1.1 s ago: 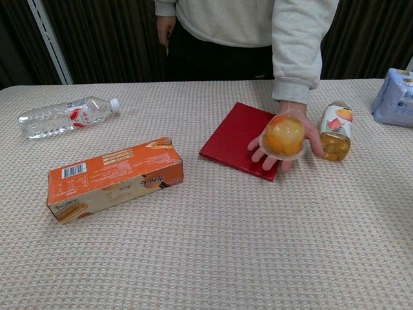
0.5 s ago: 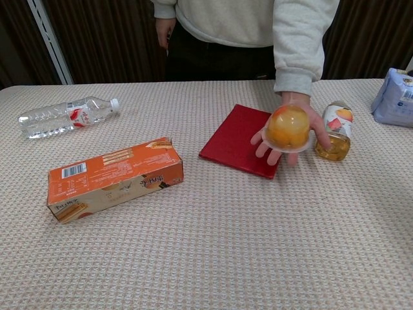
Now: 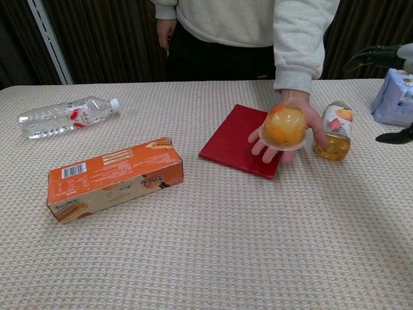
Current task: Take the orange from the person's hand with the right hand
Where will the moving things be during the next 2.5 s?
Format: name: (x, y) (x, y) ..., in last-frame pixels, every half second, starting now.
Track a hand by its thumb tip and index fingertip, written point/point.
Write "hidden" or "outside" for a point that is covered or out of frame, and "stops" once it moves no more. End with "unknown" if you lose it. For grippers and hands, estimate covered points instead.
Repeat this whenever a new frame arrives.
orange fruit jelly cup: (285, 127) (282, 125) (281, 123) (278, 113) (330, 110) (381, 161)
five-fingered robot hand: (376, 139)/(344, 69) (308, 141)/(285, 89) (283, 135)/(268, 96) (281, 125)/(269, 91) (335, 124)/(319, 88) (393, 176)/(369, 137)
human hand on the right: (325, 146)/(287, 163) (324, 145)/(284, 162) (325, 144)/(282, 160) (324, 146)/(277, 159) (321, 146)/(272, 158) (320, 145)/(272, 158)

